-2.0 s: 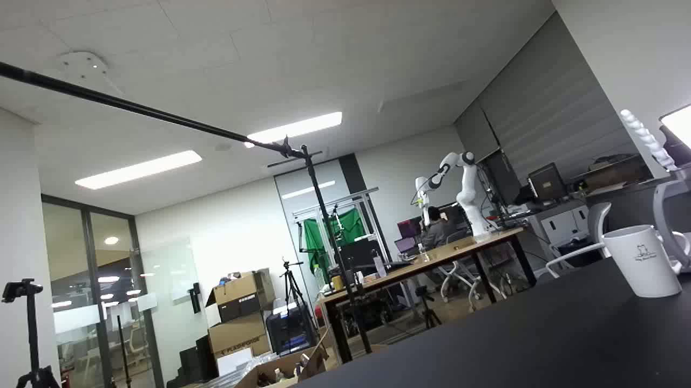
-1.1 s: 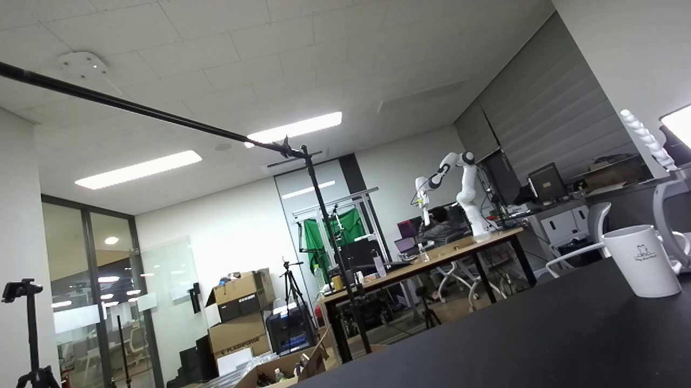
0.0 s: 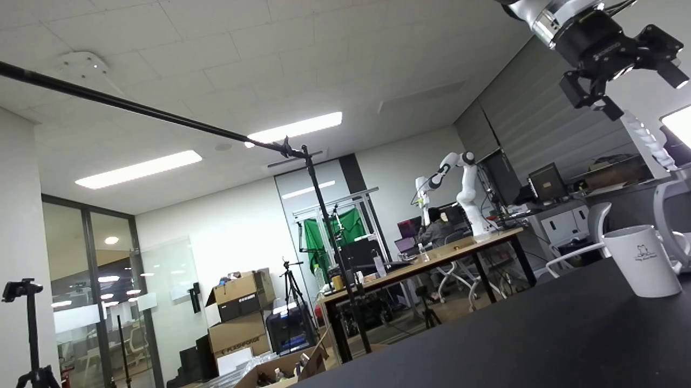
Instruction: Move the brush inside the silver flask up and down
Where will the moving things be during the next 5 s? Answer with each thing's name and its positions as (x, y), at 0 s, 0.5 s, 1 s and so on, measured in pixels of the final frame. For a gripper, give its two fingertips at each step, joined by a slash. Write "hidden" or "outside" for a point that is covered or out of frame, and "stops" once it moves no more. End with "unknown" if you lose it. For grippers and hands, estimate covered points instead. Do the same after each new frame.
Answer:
brush with white ridged handle: (656, 149) (656, 149) (656, 149) (668, 142) (673, 150) (671, 152) (666, 147) stops
gripper: (679, 86)/(622, 116) (682, 95)/(616, 129) outside/(622, 134) (690, 121)/(652, 139) outside outside/(679, 139) outside/(659, 120) outside/(673, 112) outside/(667, 113) (687, 123)/(663, 118) (688, 119)/(659, 124)

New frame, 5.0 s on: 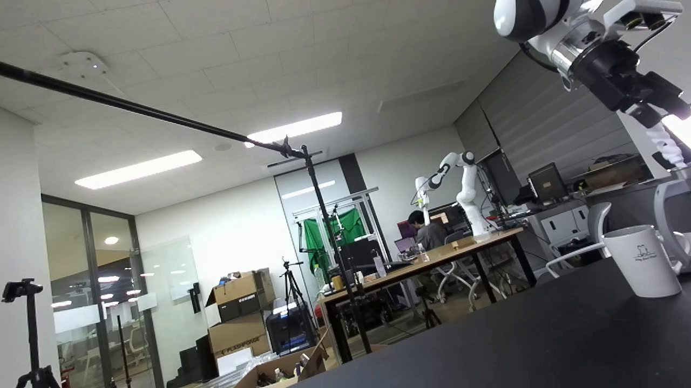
brush with white ridged handle: (666, 144) (666, 144) (673, 145) (681, 117) (685, 87) hidden hidden hidden (688, 87) hidden hidden
gripper: (688, 119)/(659, 124) (690, 120)/(657, 132) (675, 133)/(663, 137) (686, 126)/(678, 128) outside (681, 47)/(675, 49) outside outside outside/(686, 66) outside outside

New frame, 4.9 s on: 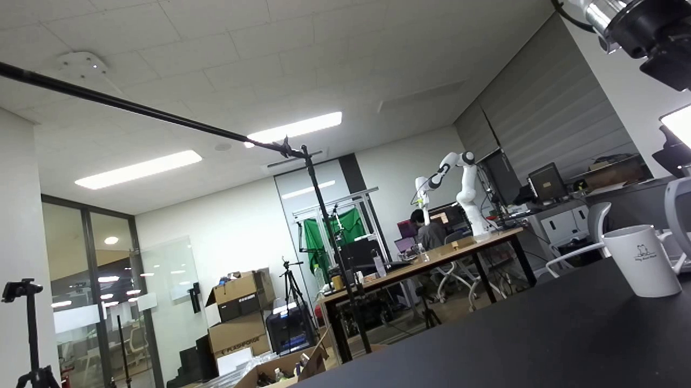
brush with white ridged handle: hidden (689, 95) (683, 72) hidden hidden hidden hidden (683, 93) (681, 87) hidden hidden
gripper: outside outside (678, 47)/(672, 48) outside outside outside outside outside (669, 55)/(663, 56) outside outside

